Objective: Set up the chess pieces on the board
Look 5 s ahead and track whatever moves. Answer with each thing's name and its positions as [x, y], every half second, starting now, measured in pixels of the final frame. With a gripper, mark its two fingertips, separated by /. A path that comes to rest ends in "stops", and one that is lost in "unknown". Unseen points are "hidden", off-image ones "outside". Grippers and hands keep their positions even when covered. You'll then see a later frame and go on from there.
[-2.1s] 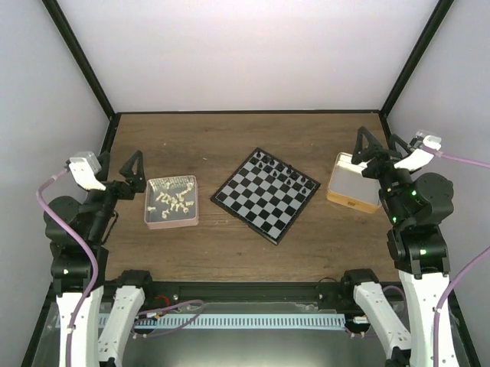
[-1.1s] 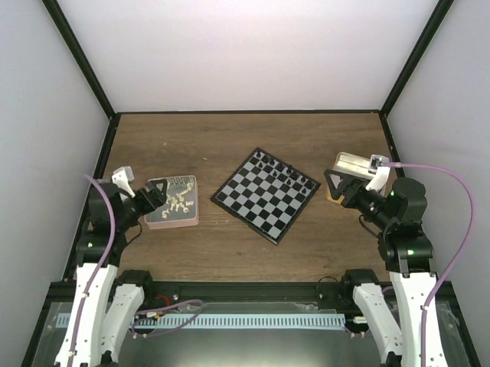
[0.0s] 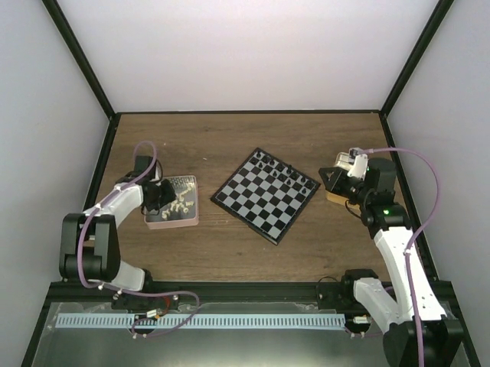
white chess bishop: hidden hidden [222, 185] [230, 195] hidden hidden hidden hidden hidden [237, 205] [237, 205]
robot's left gripper: [167, 200]/[174, 196] [170, 196]/[171, 195] [195, 178]/[196, 178] [231, 190]/[232, 190] [234, 198]/[235, 198] [236, 196]/[237, 196] [235, 195]/[236, 195] [236, 200]/[237, 201] [229, 196]/[242, 198] [186, 179]/[206, 176] [151, 185]/[169, 176]
robot's right gripper: [321, 170]/[322, 171] [321, 169]/[322, 169] [322, 168]/[324, 169] [321, 172]/[322, 172] [320, 173]/[321, 173] [320, 173]/[321, 173] [320, 172]/[321, 173] [320, 172]/[321, 173] [320, 172]/[321, 173] [316, 175]/[322, 177] [293, 180]/[303, 183]

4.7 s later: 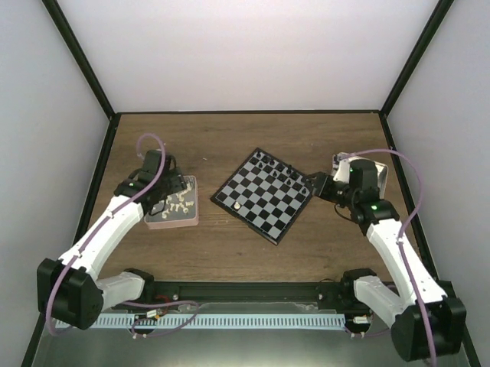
white chess knight: [180, 198] [180, 198] [180, 198] [180, 198] hidden hidden [228, 200] stops
robot's left gripper: [161, 184]/[181, 177] [157, 188]/[167, 182] [170, 195]/[178, 191] [177, 195]/[184, 192] [179, 191]/[181, 191] [214, 179]/[216, 179] [228, 197]/[230, 197] [228, 199]/[230, 199] [229, 194]/[231, 194] [222, 191]/[232, 191] [175, 180]/[185, 176]
robot's right gripper: [303, 178]/[313, 182] [292, 177]/[299, 180] stops

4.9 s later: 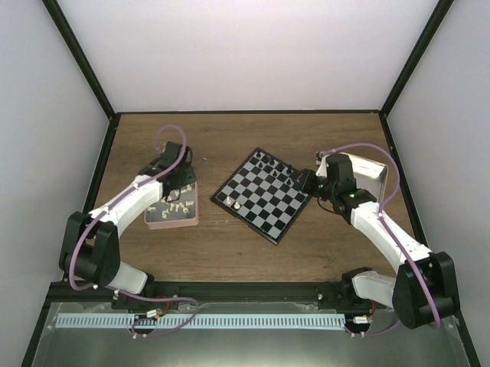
robot's left gripper: [179, 177]/[190, 173] [182, 185]/[189, 182] [186, 182]/[190, 180] [186, 182]/[189, 182] [183, 178]/[189, 176] [186, 188]/[190, 186] [185, 180]/[187, 179] [214, 186]/[216, 186] [221, 194]/[222, 194] [218, 192]/[224, 191] [216, 189]/[225, 189]

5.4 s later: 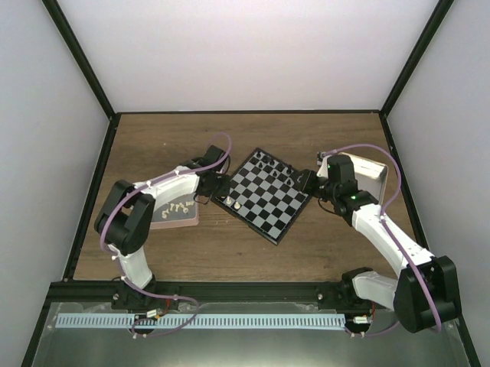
tall white chess piece: hidden hidden hidden hidden [183, 193] [183, 193] hidden hidden [191, 187] [198, 182] hidden
robot's left gripper: [219, 190]/[226, 190] [218, 193]/[224, 193] [218, 194]/[225, 194] [219, 192]/[227, 192] [183, 175]/[195, 171] [175, 192]/[185, 186] [176, 195]/[184, 190] [177, 190]/[181, 188] [181, 179]/[185, 176] [209, 187]/[210, 183] [218, 187]/[219, 183]
robot's right gripper: [292, 176]/[299, 179] [292, 176]/[299, 179] [292, 177]/[299, 179] [292, 176]/[299, 179] [292, 176]/[299, 179] [292, 176]/[299, 179] [292, 176]/[299, 179] [291, 176]/[297, 179] [262, 181]/[270, 182] [225, 185]/[235, 185] [214, 190]/[221, 190]

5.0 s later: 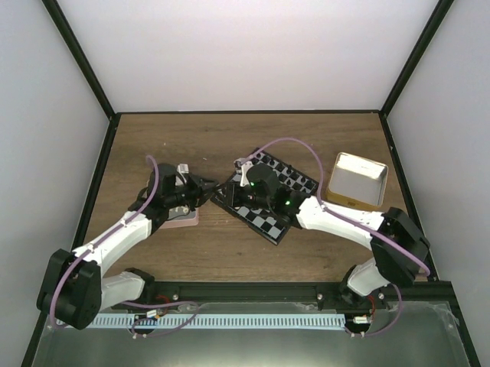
tall white chess piece: hidden hidden hidden hidden [217, 190] [238, 190] hidden hidden hidden hidden [253, 215]
robot's left gripper: [218, 187]/[219, 183] [218, 189]/[219, 185] [218, 190]/[219, 186] [218, 190]/[219, 186] [218, 190]/[219, 185] [205, 182]/[215, 171] [179, 156]/[200, 153] [175, 159]/[197, 157] [176, 160]/[198, 158] [177, 161]/[199, 159] [171, 164]/[194, 158]
robot's right gripper: [214, 190]/[221, 190] [214, 186]/[222, 186] [215, 187]/[222, 186] [216, 192]/[224, 191] [218, 190]/[221, 190] [239, 192]/[241, 192] [249, 214]/[252, 213] [250, 216]/[253, 215] [251, 215]/[254, 214] [248, 217]/[256, 214] [247, 198]/[263, 196]

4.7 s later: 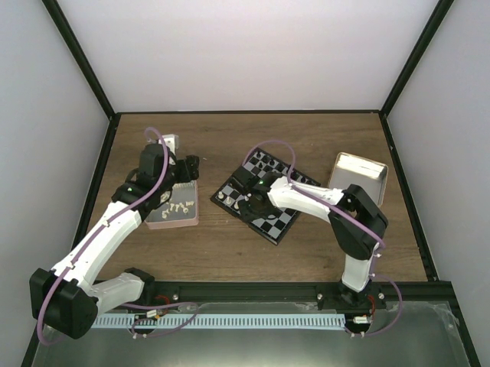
robot's left gripper: [176, 161]/[198, 159] [170, 176]/[189, 169] [163, 196]/[173, 191] [166, 198]/[170, 196] [163, 195]/[169, 192] [165, 193]/[167, 192] [173, 185]/[174, 184] [215, 175]/[216, 175] [226, 185]/[227, 185] stops
robot's right gripper: [246, 215]/[258, 211] [255, 189]/[272, 189] [254, 195]/[269, 195] [257, 188]/[270, 189] [257, 189]/[270, 189] [257, 189]/[270, 189] [259, 190]/[272, 190] [264, 191]/[277, 193] stops

